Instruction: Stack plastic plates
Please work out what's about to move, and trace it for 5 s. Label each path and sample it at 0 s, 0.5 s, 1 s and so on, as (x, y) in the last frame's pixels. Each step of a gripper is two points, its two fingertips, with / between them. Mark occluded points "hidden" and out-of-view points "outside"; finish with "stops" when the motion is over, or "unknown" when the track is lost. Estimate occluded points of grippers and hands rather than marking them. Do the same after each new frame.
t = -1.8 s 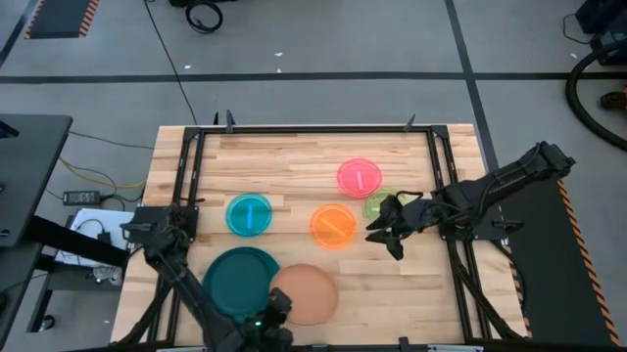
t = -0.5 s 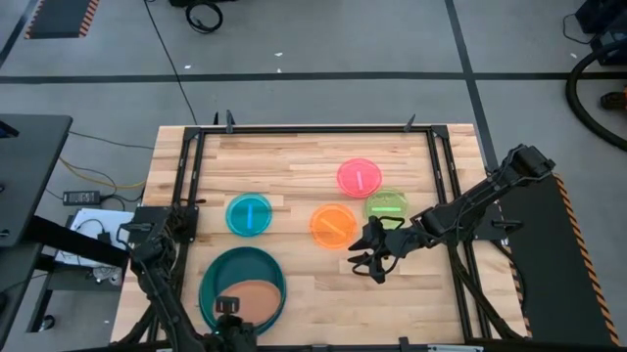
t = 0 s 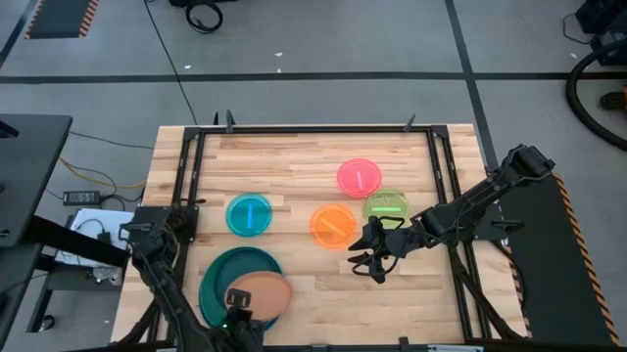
tan plastic plate: (259, 296) (267, 286) (249, 278) (238, 273) (243, 279) stops
robot's left gripper: (251, 312)/(250, 316) (254, 302)/(253, 306) (230, 284)/(230, 288) (231, 288)/(230, 292) (238, 294)/(238, 308) (240, 292)/(241, 307) (249, 291)/(250, 303) (255, 287)/(257, 298) (270, 265)/(272, 275) (279, 238)/(280, 247) (253, 223)/(254, 231)
robot's right gripper: (348, 260)/(348, 250) (348, 260)/(348, 250) (348, 260)/(348, 250) (348, 260)/(348, 250) (348, 260)/(348, 250) (348, 260)/(348, 250) (347, 257)/(349, 247) (342, 261)/(343, 251) (343, 259)/(344, 249) (334, 254)/(336, 243) (330, 251)/(330, 239)

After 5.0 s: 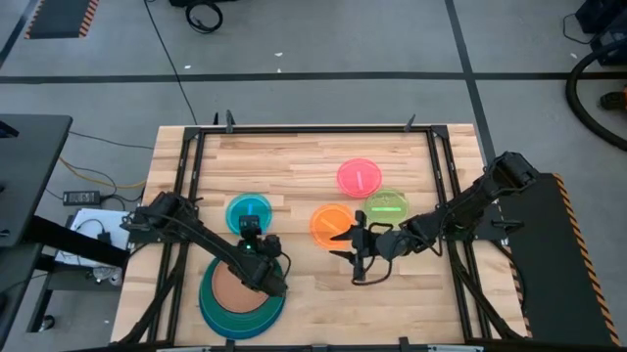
robot's left gripper: (253, 223)/(254, 231) (247, 210)/(251, 219) (234, 212)/(240, 218) (235, 202)/(240, 205) (239, 190)/(242, 192) (243, 184)/(245, 185) (241, 188)/(242, 189) (234, 193)/(238, 194) (231, 195)/(237, 198) (232, 201)/(238, 204) (233, 202)/(237, 203)
robot's right gripper: (330, 251)/(330, 239) (328, 246)/(328, 234) (326, 240)/(325, 228) (326, 238)/(325, 227) (328, 239)/(327, 228) (331, 244)/(330, 233) stops

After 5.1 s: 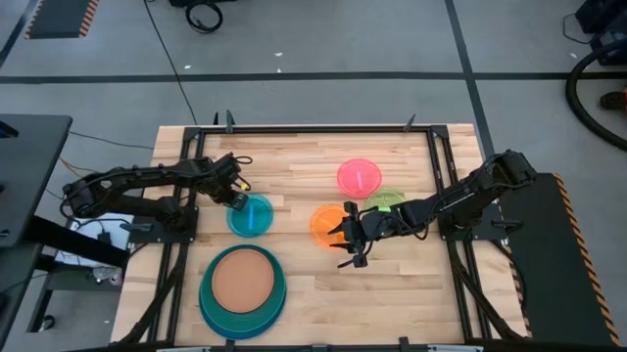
small translucent blue plate: (250, 215) (255, 211) (261, 213) (258, 237) (245, 270) (243, 278) stops
robot's left gripper: (234, 202)/(236, 203) (238, 199)/(238, 199) (245, 197)/(245, 197) (242, 218)/(242, 218) (230, 253)/(230, 254) (229, 260)/(230, 261) (232, 254)/(238, 261) (245, 243)/(250, 250) (267, 235)/(273, 241) (290, 229)/(296, 235) (303, 216)/(310, 222)
robot's right gripper: (330, 245)/(328, 234) (330, 245)/(328, 234) (332, 243)/(330, 232) (331, 239)/(330, 227) (329, 236)/(328, 225) (329, 238)/(327, 227) (328, 237)/(327, 226) (328, 237)/(327, 226) (329, 236)/(327, 225) (340, 216)/(341, 205) (343, 215)/(344, 205)

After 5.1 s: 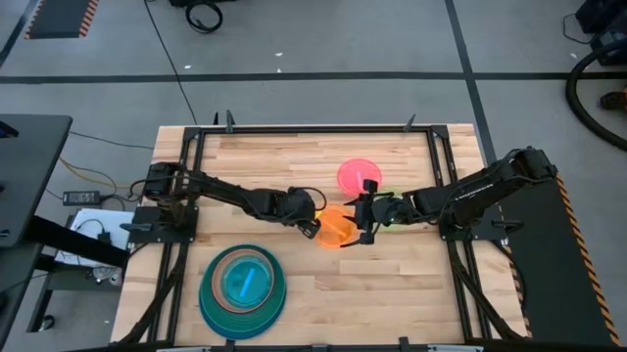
small translucent orange plate: (333, 226) (329, 229) (325, 232) (315, 244) (305, 255) (291, 267) (270, 268) (257, 269) (250, 273) (244, 277) (243, 280)
robot's left gripper: (305, 215)/(312, 220) (308, 219)/(314, 223) (309, 220)/(310, 222) (305, 223)/(305, 223) (295, 236)/(295, 236) (286, 240)/(286, 240) (261, 248)/(261, 248) (248, 251)/(248, 251) (237, 255)/(237, 255) (227, 261)/(227, 261) (230, 258)/(230, 258)

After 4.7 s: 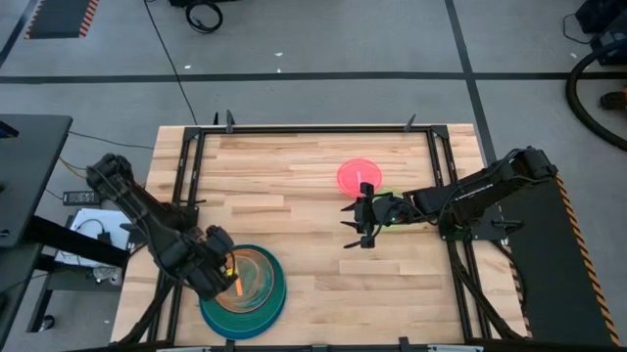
robot's left gripper: (226, 259)/(226, 259) (234, 261)/(234, 262) (229, 260)/(235, 266) (238, 260)/(244, 268) (258, 253)/(263, 261) (269, 233)/(275, 242) (287, 214)/(292, 223) (288, 206)/(294, 215) stops
robot's right gripper: (341, 222)/(341, 211) (341, 222)/(341, 210) (341, 222)/(341, 210) (340, 221)/(341, 210) (341, 218)/(341, 207) (346, 200)/(348, 190) (358, 172)/(361, 165) (374, 160)/(380, 156) (381, 170)/(386, 166) (379, 175)/(385, 172) (377, 177)/(382, 173)

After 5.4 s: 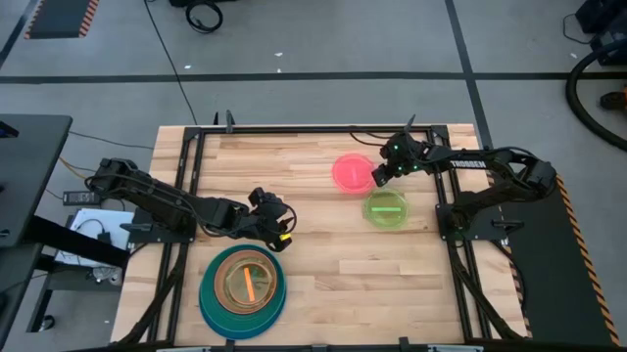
small translucent pink plate: (354, 173) (354, 173) (355, 175) (352, 176) (342, 177) (335, 181) (333, 182) (332, 182) (333, 193) (326, 208) (307, 227)
robot's left gripper: (288, 208)/(294, 218) (288, 208)/(294, 218) (288, 209)/(294, 218) (288, 209)/(294, 218) (294, 194)/(301, 203) (300, 176)/(311, 185) (306, 175)/(316, 183) (307, 174)/(313, 179) (305, 175)/(311, 181) (287, 208)/(291, 219) (276, 234)/(278, 246)
robot's right gripper: (375, 173)/(378, 171) (375, 169)/(379, 167) (370, 172)/(375, 169) (371, 170)/(371, 170) (357, 161)/(357, 161) (350, 165)/(350, 165) (348, 165)/(348, 165) (348, 165)/(348, 165) (349, 169)/(349, 169) (345, 191)/(345, 191) (321, 208)/(321, 208)

